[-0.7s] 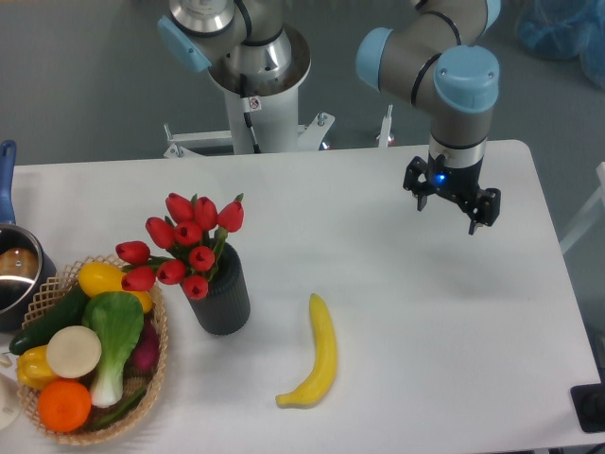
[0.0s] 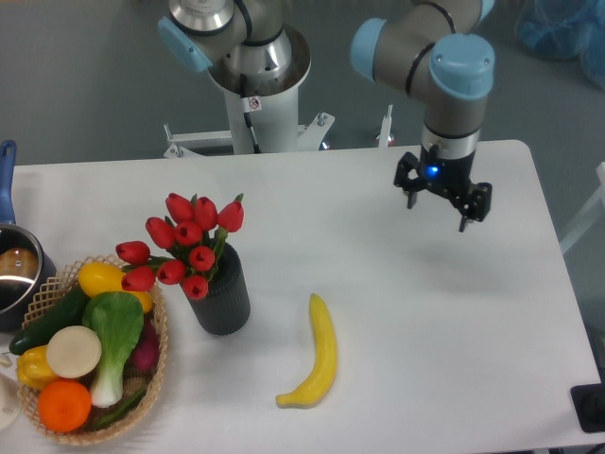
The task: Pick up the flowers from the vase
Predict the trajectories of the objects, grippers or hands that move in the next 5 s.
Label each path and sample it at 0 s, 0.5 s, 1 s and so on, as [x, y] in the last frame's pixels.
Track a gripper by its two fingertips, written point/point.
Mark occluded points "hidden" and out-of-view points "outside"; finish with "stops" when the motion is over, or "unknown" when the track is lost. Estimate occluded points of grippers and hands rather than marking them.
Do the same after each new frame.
red tulip bouquet: [187, 247] [187, 247] [187, 247] [187, 247] [187, 247] [187, 247] [188, 241] [190, 235] [191, 230] [202, 201] [213, 172]
gripper: [466, 225]/[419, 204] [391, 224]/[344, 202] [323, 227]/[280, 198] [269, 231]/[227, 195] [252, 256]/[214, 215] [223, 262]/[189, 218] [201, 256]/[191, 242] [202, 250]/[202, 250] [202, 231]/[202, 231] [209, 194]/[209, 194] [214, 179]/[214, 179]

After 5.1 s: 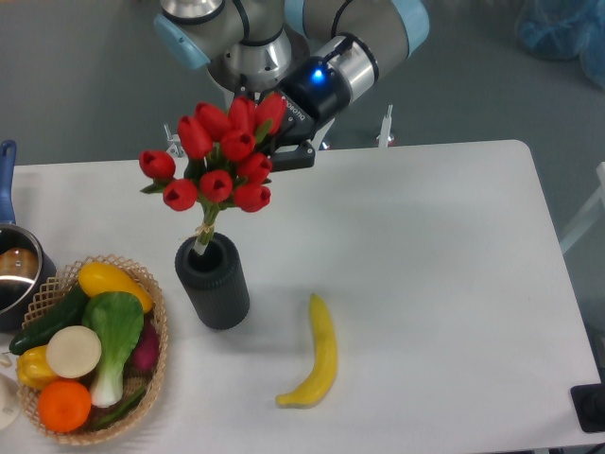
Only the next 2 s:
red tulip bouquet: [216, 166] [286, 162] [356, 159] [421, 183] [454, 215]
gripper: [219, 171]/[219, 171] [245, 142]/[245, 141] [344, 145]/[343, 145] [414, 168]/[414, 168] [455, 215]/[455, 215]

